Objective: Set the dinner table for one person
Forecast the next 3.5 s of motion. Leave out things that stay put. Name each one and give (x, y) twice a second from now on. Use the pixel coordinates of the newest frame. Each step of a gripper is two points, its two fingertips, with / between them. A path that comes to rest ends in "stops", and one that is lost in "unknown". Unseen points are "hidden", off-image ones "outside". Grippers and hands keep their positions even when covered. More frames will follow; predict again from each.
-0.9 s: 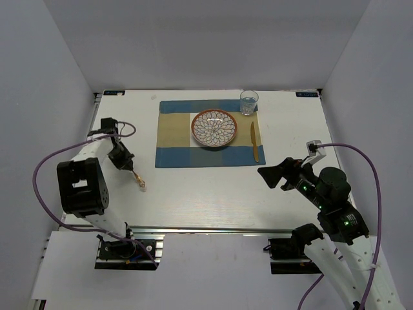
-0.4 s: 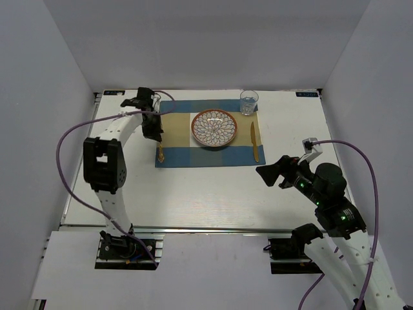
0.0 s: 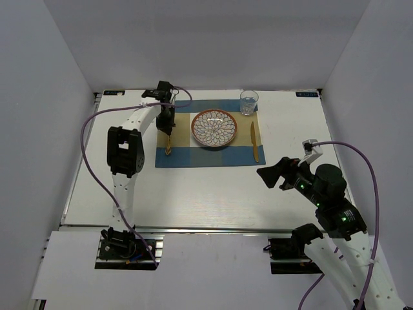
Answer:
gold fork: (169, 134) (167, 137) (166, 140) (167, 142) stops
robot's left gripper: (169, 134)/(169, 134) (167, 138)/(167, 138) (167, 141)/(167, 141) (168, 144)/(168, 144) (166, 146)/(166, 146) (166, 146)/(169, 146) (153, 138)/(172, 137) (110, 149)/(134, 141)
robot's right gripper: (258, 169)/(274, 167) (258, 170)/(275, 168) (257, 171)/(274, 170) (257, 171)/(274, 170) (257, 171)/(274, 170) (258, 172)/(274, 170) (260, 170)/(277, 169) (283, 157)/(306, 156)

